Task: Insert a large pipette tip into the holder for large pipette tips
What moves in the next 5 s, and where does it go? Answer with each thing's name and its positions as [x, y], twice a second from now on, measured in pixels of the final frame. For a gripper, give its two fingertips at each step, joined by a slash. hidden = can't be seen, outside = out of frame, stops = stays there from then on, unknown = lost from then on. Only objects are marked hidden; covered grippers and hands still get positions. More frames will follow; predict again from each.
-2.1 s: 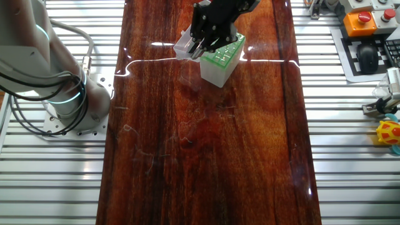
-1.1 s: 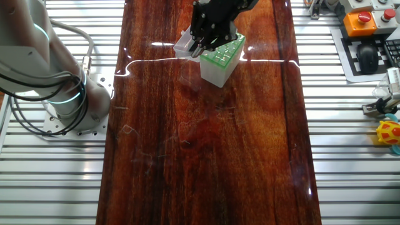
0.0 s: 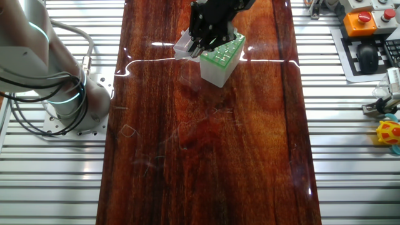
large translucent pipette tip: [194, 58] [200, 57] [205, 57] [209, 57] [209, 57] [209, 58] [212, 60] [216, 63] stops
gripper: [191, 53]/[193, 56] [192, 56]/[194, 58] [200, 56]/[202, 58] [208, 52]/[210, 54] [208, 52]/[210, 54] [207, 54]/[209, 56] [211, 57]/[213, 59] [212, 59]/[214, 61] stops

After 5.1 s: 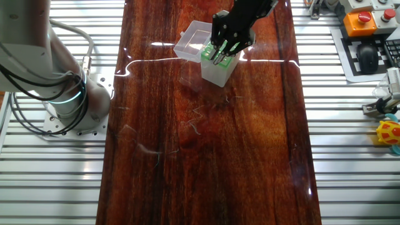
large translucent pipette tip: [216, 64] [211, 73] [210, 74] [210, 74] [210, 74] [210, 74] [210, 74] [210, 74] [210, 74] [210, 74] hidden
gripper: [213, 61]/[215, 63] [212, 60]/[216, 64] [207, 58]/[218, 68] [203, 61]/[214, 71] [201, 61]/[212, 72] [201, 61]/[211, 72] [201, 62]/[212, 72] [201, 68]/[211, 78] [200, 74]/[210, 84] [194, 78]/[204, 88] [194, 78]/[204, 89]

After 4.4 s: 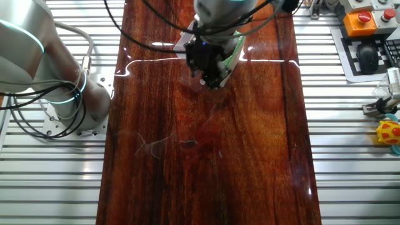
large translucent pipette tip: [210, 74] hidden hidden hidden hidden hidden [207, 66] [204, 65] [201, 64] stops
gripper: [195, 77]/[205, 88] [194, 78]/[204, 89] [195, 78]/[205, 89] [202, 81]/[205, 84] [205, 78]/[208, 80] [209, 74]/[212, 77] [210, 70]/[212, 73] [214, 64]/[217, 67] [215, 61]/[220, 67] [212, 62]/[217, 68] [202, 65]/[206, 71]

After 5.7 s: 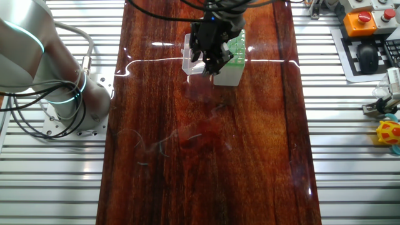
gripper: [196, 62]/[205, 74] [201, 61]/[209, 73] [201, 60]/[209, 71] [201, 61]/[209, 71] [203, 63]/[208, 69] [203, 64]/[207, 69] [203, 64]/[207, 70] [203, 66]/[207, 71] [204, 67]/[206, 70] [207, 65]/[208, 67] [209, 61]/[211, 64]

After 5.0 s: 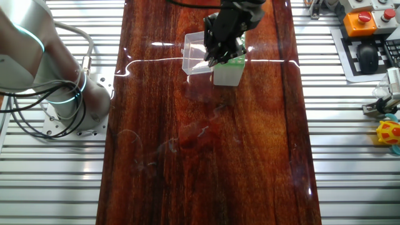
large translucent pipette tip: [201, 63] [202, 57] [202, 56] [202, 55] [202, 53] [202, 52] stops
gripper: [209, 61]/[211, 64] [214, 57]/[216, 60] [215, 55]/[217, 58] [218, 53]/[220, 55] [220, 51]/[222, 54] [221, 51]/[223, 53] [223, 49]/[225, 52] [223, 49]/[225, 52] [227, 48]/[229, 50] [227, 47]/[229, 50] [224, 43]/[234, 54]

